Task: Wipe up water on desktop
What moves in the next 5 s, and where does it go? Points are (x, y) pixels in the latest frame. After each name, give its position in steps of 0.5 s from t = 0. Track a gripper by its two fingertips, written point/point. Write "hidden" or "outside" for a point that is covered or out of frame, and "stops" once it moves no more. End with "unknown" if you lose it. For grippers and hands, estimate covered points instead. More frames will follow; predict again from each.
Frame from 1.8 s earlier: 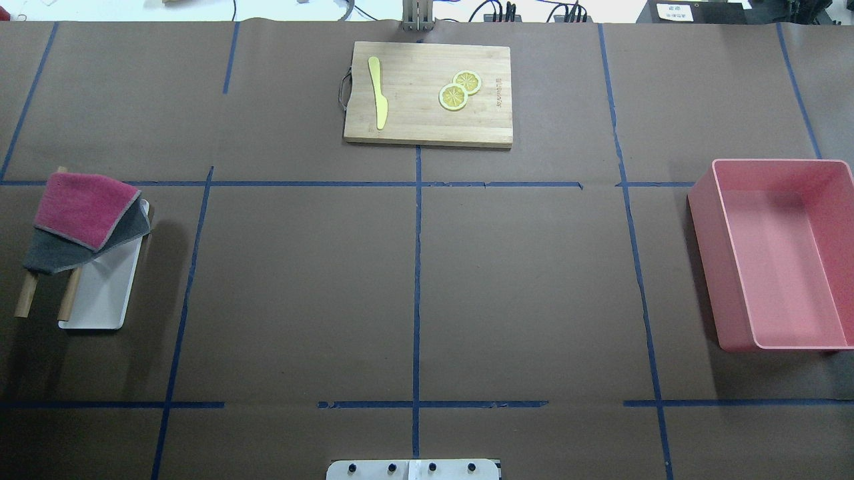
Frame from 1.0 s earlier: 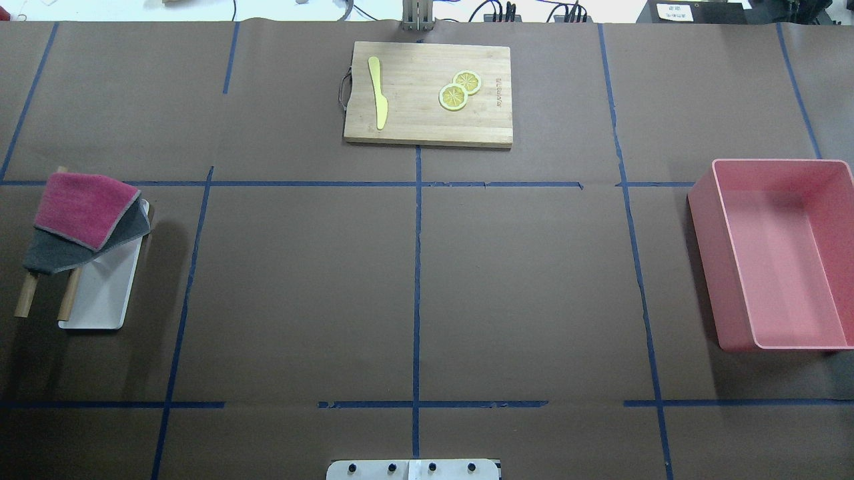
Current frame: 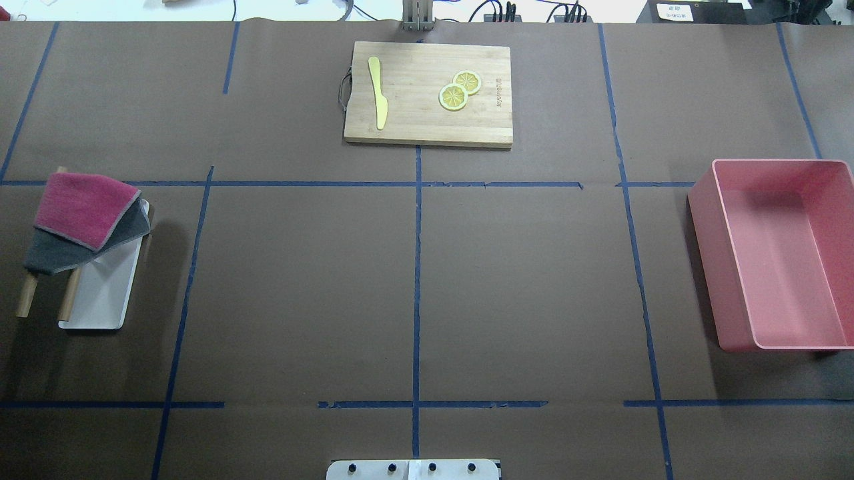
pink and grey cloth: (85, 221) (85, 221) (85, 221) (85, 221) (85, 221) (84, 222) (78, 220) (71, 214) (61, 202) (57, 146) (103, 111)
robot's left gripper: outside outside (2, 210)/(44, 207) (19, 216)/(56, 214) (27, 221)/(53, 220) (31, 222)/(52, 220) (37, 225)/(45, 224) (40, 225)/(44, 224) (22, 201)/(23, 201) (27, 136)/(29, 135) (84, 72)/(85, 71)
robot's right gripper: outside outside outside outside outside outside outside outside outside outside (790, 114)/(830, 99)

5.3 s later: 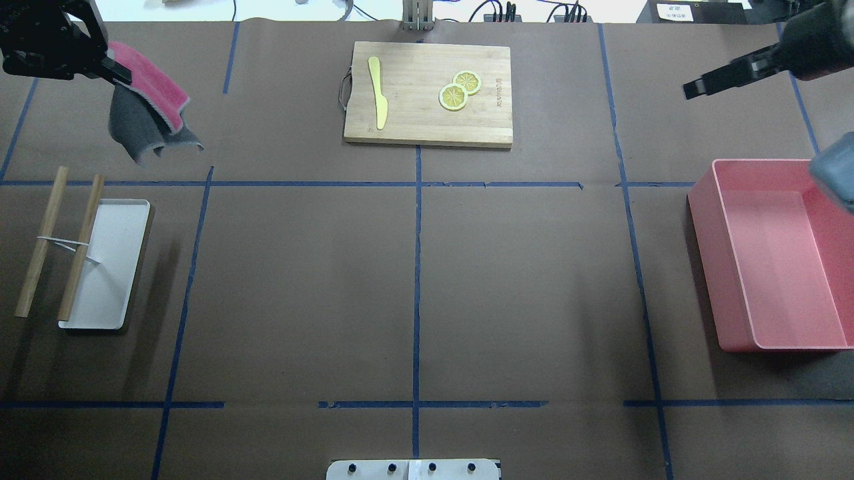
pink and grey cloth: (147, 107) (240, 137) (313, 161) (342, 181) (370, 200) (373, 201) (376, 202) (378, 204) (379, 206) (404, 220) (434, 237)
robot's left gripper: (128, 83)/(130, 81) (226, 114)/(227, 113) (300, 134)/(301, 133) (342, 155)/(344, 154) (362, 175)/(363, 173) (366, 177)/(367, 175) (366, 177)/(367, 175) (365, 177)/(366, 175) (362, 181)/(370, 171) (329, 178)/(364, 135) (218, 124)/(261, 74)
robot's right gripper: (679, 93)/(719, 78) (487, 121)/(534, 106) (391, 177)/(443, 156) (370, 205)/(422, 176) (367, 209)/(419, 180) (366, 217)/(415, 188) (365, 219)/(410, 193) (379, 208)/(387, 203) (381, 205)/(383, 204) (384, 204)/(386, 203) (420, 218)/(422, 217)

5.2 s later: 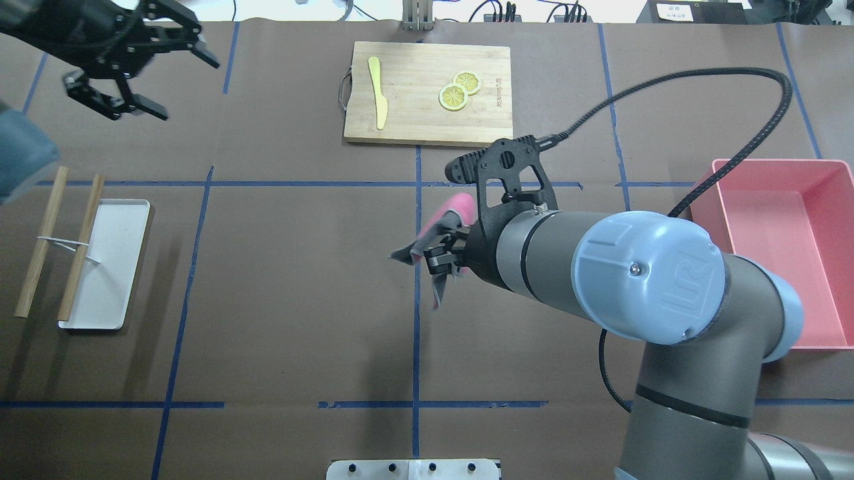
pink and grey cloth: (446, 243) (496, 277) (530, 303) (527, 318) (546, 290) (570, 254) (569, 248) (524, 291) (500, 325) (542, 287) (582, 247)
robot's left gripper: (173, 114)/(218, 66) (66, 93)/(119, 56) outside outside outside outside outside outside outside stops
robot's right gripper: (444, 235)/(446, 234) (509, 269)/(510, 268) (544, 288)/(545, 287) (549, 303)/(550, 303) (578, 255)/(579, 255) (617, 210)/(618, 210) (596, 223)/(597, 223) (552, 269)/(553, 269) (526, 320)/(527, 320) (565, 274)/(566, 274) (612, 225)/(613, 225)

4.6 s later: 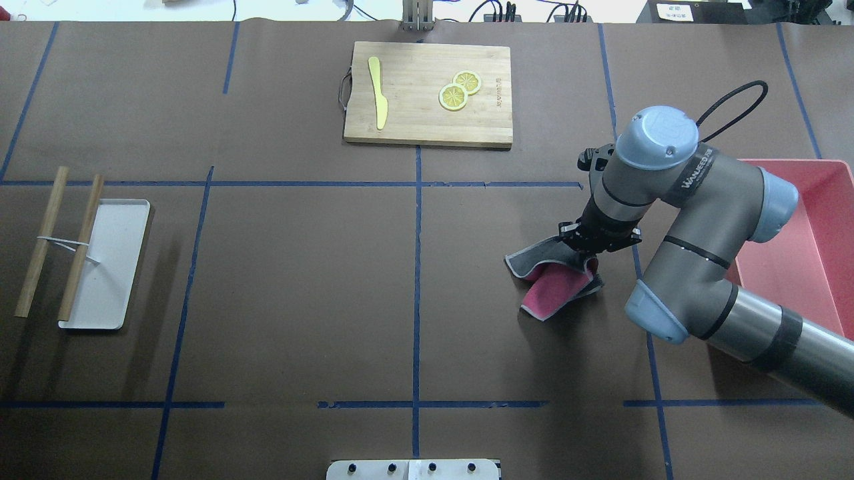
pink and grey cloth: (555, 275) (593, 235) (665, 190) (785, 168) (832, 195) (818, 219) (791, 239) (777, 251) stops
robot's right gripper: (582, 259)/(583, 259) (618, 215)/(619, 215) (679, 177)/(680, 177) (836, 138)/(838, 138) outside outside outside outside outside outside outside

